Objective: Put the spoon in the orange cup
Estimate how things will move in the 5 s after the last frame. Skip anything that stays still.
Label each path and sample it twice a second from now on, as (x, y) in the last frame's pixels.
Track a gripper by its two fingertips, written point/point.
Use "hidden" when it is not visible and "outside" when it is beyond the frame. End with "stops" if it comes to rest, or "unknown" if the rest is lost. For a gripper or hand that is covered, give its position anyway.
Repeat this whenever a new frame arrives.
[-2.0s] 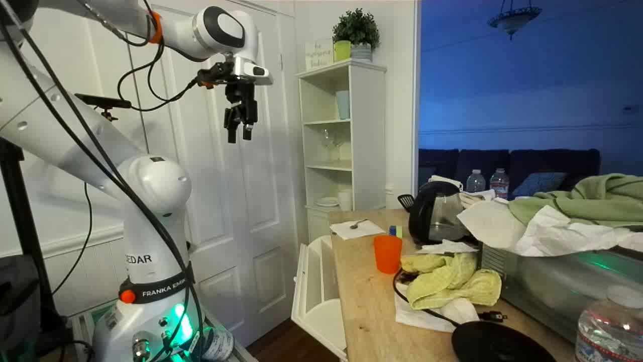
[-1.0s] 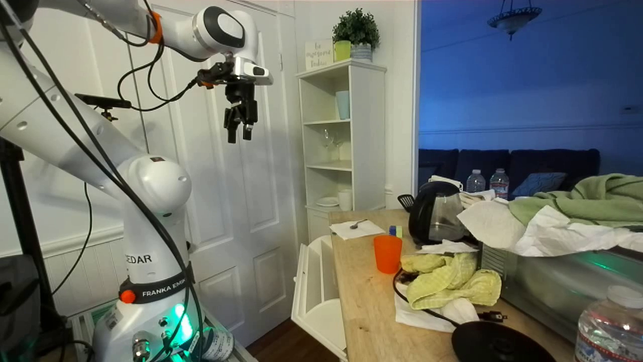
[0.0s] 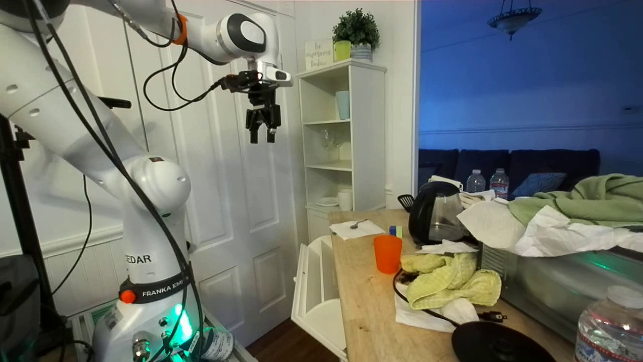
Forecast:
gripper: (271, 142)/(256, 144) (301, 157)/(284, 157) (330, 167)/(310, 168) (338, 170)/(318, 171) (338, 172)/(318, 173) (344, 184)/(323, 184) (356, 192)/(336, 191) (362, 205)/(342, 204) (368, 213)/(348, 211) (368, 217)/(349, 214) (364, 222)/(353, 221)

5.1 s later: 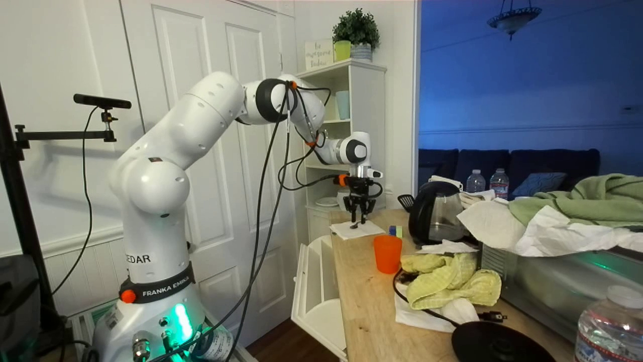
metal spoon: (358, 224) (358, 224) (357, 223) (356, 222) (358, 212) (360, 201) (363, 189) (372, 198) (386, 203) (389, 207) (395, 217)
gripper: (363, 223)/(354, 221) (362, 223)/(356, 222) (361, 223)/(356, 222) (359, 223)/(357, 223) (350, 201)/(349, 201) (358, 190)/(357, 189) (358, 190)/(358, 190) (375, 200)/(375, 200) (391, 202)/(391, 202) (390, 205)/(391, 205) (397, 216)/(398, 216)

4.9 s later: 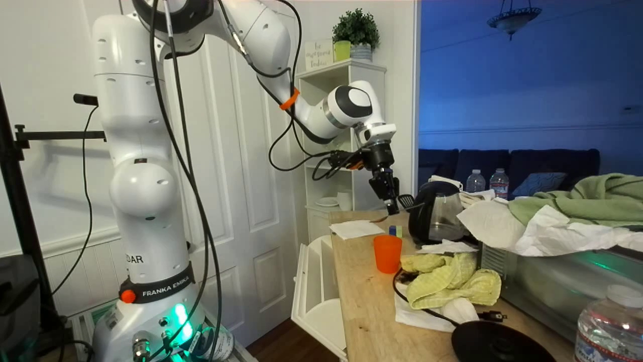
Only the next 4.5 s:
metal spoon: (394, 214) (399, 225) (400, 231) (398, 237) (395, 243) stops
gripper: (395, 213)/(396, 213) (402, 222)/(403, 222) (402, 228)/(404, 227) (397, 237)/(398, 236) (393, 245)/(394, 244) (391, 247)/(396, 246) (387, 240)/(398, 238) (388, 226)/(395, 225) (373, 198)/(381, 197) (355, 159)/(358, 160)

